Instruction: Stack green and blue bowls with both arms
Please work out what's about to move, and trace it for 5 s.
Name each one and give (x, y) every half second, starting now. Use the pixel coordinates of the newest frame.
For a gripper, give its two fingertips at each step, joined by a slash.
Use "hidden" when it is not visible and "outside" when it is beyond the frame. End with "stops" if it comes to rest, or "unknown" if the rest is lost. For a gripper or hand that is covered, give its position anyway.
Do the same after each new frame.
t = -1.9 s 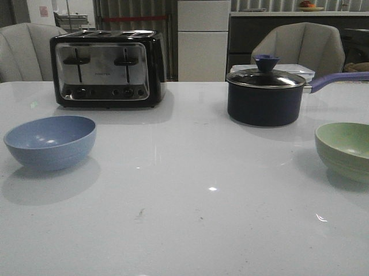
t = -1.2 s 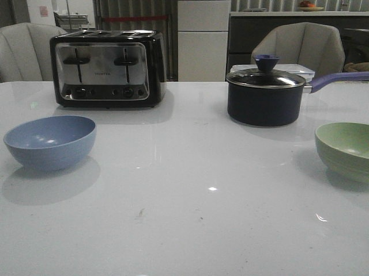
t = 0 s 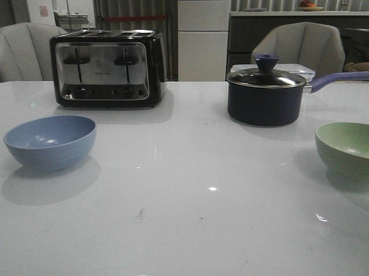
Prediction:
green bowl: (356, 152) (356, 152) (356, 152) (355, 147) (349, 122) (213, 133) (188, 174) (179, 187) stops
robot's left gripper: outside outside outside outside outside outside outside outside outside outside (4, 128)/(37, 130)
robot's right gripper: outside outside outside outside outside (240, 129)/(251, 129) (207, 173)/(225, 170) (202, 105)/(227, 102) (318, 72)/(344, 66) outside outside

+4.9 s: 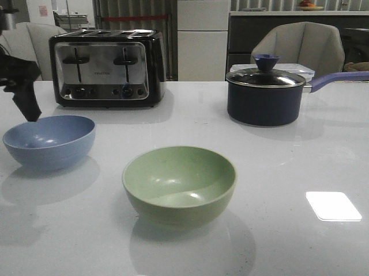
blue bowl: (50, 143) (50, 132) (51, 122) (118, 79) (185, 140) (183, 151) (181, 163) (179, 171) stops
robot's left gripper: outside/(31, 122) (24, 143)/(36, 144) (18, 116)/(26, 116) (83, 70)/(90, 70) (150, 126)/(156, 128) (146, 149)/(167, 156) (130, 64)/(156, 70) (32, 45)/(48, 56) outside outside outside

